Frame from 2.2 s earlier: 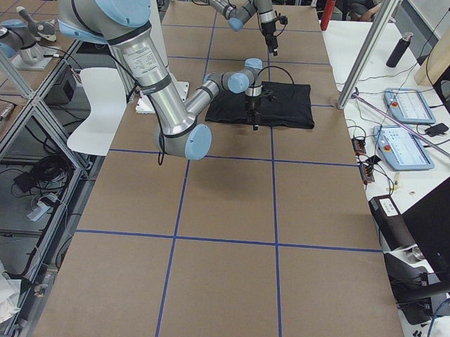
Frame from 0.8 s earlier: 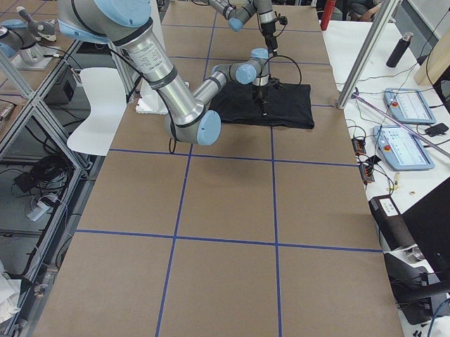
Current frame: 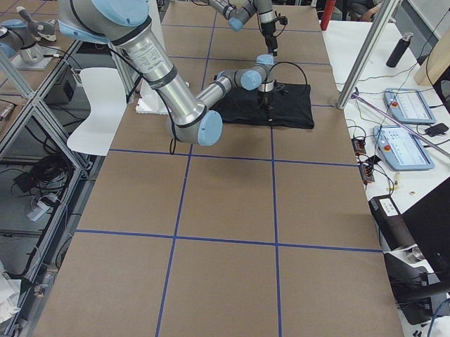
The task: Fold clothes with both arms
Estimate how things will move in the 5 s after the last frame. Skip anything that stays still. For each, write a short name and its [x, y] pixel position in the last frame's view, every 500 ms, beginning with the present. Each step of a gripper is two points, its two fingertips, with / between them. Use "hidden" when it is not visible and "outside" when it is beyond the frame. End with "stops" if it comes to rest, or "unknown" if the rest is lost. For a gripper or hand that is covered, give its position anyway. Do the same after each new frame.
robot's right gripper: [262, 116]/[269, 124] [263, 118]/[270, 126] [264, 123]/[271, 131] [267, 116]/[273, 125] [269, 110]/[276, 119] [277, 113]/[284, 123] [283, 119]/[290, 128] [284, 120]/[291, 129] [287, 123]/[295, 133] [289, 120]/[297, 130] [291, 118]/[299, 127]

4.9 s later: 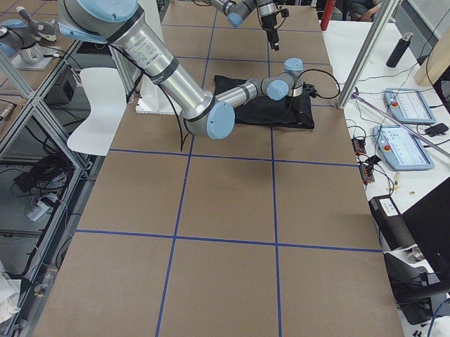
robot's left gripper: [273, 50]/[277, 51] [273, 50]/[277, 51] [274, 50]/[277, 51] [274, 49]/[277, 51] [263, 47]/[265, 48] [241, 55]/[244, 56] [223, 68]/[226, 69] [219, 72]/[222, 74] [216, 74]/[219, 78] [213, 77]/[216, 80] [213, 80]/[215, 83]
robot's right gripper: [290, 117]/[299, 127] [292, 121]/[300, 131] [292, 123]/[300, 133] [293, 116]/[301, 126] [281, 99]/[286, 112] [259, 93]/[260, 107] [246, 91]/[245, 106] [239, 90]/[238, 106] stops

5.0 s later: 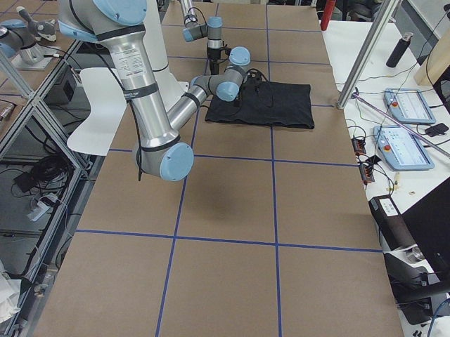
robot's right gripper: [238, 90]/[237, 105] [238, 91]/[237, 106] [238, 93]/[237, 108] [236, 93]/[235, 109] [233, 95]/[232, 110] [221, 97]/[218, 111] [215, 104]/[212, 116] [214, 109]/[210, 121] [214, 109]/[210, 121] [213, 111]/[210, 121] [213, 113]/[211, 119]

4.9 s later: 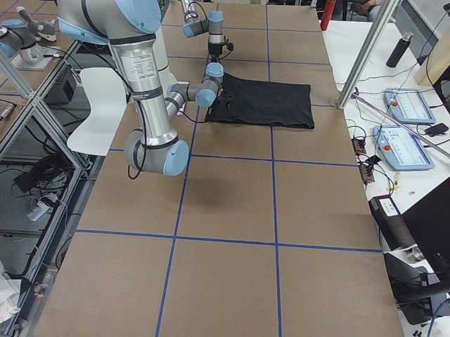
black garment: [261, 102] [261, 102] [260, 102] [255, 102] [251, 101] [247, 101] [241, 101] [237, 100] [239, 100] [245, 100] [251, 100]
robot's left gripper: [216, 77]/[216, 78] [216, 77]/[216, 77] [216, 77]/[216, 77] [217, 74]/[217, 74] [212, 70]/[212, 70] [206, 69]/[206, 69] [196, 67]/[197, 68] [192, 63]/[192, 64] [205, 59]/[205, 59] [228, 59]/[229, 59] [249, 66]/[250, 66]
robot's right gripper: [213, 112]/[210, 120] [212, 115]/[211, 118] [212, 116]/[212, 116] [212, 110]/[212, 110] [202, 105]/[202, 105] [195, 106]/[195, 106] [191, 105]/[191, 106] [194, 105]/[194, 105] [213, 98]/[213, 98] [228, 96]/[228, 96] [247, 100]/[247, 100]

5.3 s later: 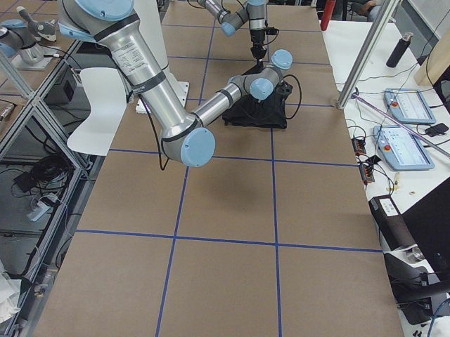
robot's left gripper: [259, 67]/[259, 67] [268, 72]/[268, 72] [273, 71]/[274, 71] [277, 71]/[277, 71] [279, 73]/[279, 73] [280, 75]/[285, 75] [283, 68]/[293, 69] stops
robot's right gripper: [260, 102]/[260, 102] [271, 106]/[271, 106] [274, 106]/[274, 107] [275, 110]/[275, 110] [276, 108]/[276, 108] [278, 105]/[275, 110] [283, 99]/[276, 111] [278, 94]/[274, 107] [272, 98]/[276, 110] [267, 106]/[270, 114] [265, 108]/[268, 116]

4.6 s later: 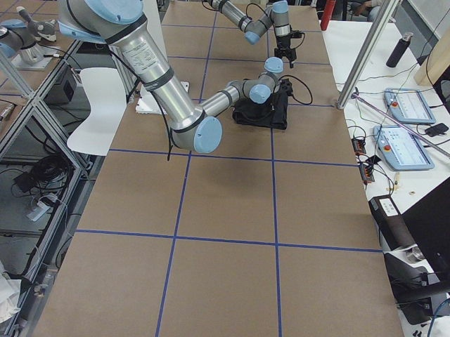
robot's left gripper: [281, 67]/[291, 68] [281, 67]/[291, 69] [280, 67]/[290, 69] [280, 67]/[290, 69] [280, 67]/[290, 69] [280, 67]/[290, 69] [280, 67]/[290, 69] [280, 67]/[290, 69] [280, 67]/[290, 69] [282, 66]/[292, 67] [287, 56]/[294, 57]
robot's right gripper: [266, 107]/[269, 115] [265, 109]/[267, 116] [263, 110]/[266, 117] [262, 110]/[265, 116] [264, 113]/[264, 113] [269, 110]/[269, 111] [273, 113]/[273, 113] [275, 118]/[275, 118] [279, 118]/[279, 119] [283, 111]/[286, 121] [294, 110]/[297, 124]

